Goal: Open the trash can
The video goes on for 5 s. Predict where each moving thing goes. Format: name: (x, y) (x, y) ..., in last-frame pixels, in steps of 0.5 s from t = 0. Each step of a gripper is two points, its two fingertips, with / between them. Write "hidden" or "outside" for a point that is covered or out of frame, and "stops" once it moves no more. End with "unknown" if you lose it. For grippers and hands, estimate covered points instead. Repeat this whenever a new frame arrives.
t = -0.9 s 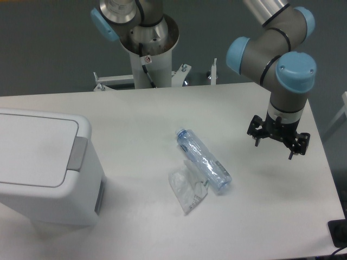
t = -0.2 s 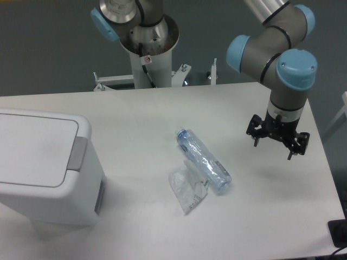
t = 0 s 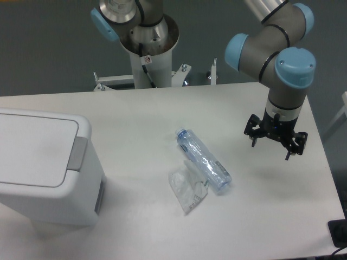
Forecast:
gripper: (288, 156)/(256, 144) (268, 163)/(235, 155) (232, 178)/(197, 173) (185, 184)/(146, 180) (137, 175)/(95, 165) (124, 168)/(84, 157) (122, 168)/(82, 158) (122, 169)/(82, 159) (142, 167)/(101, 159) (213, 160)/(174, 158) (273, 149)/(237, 144)

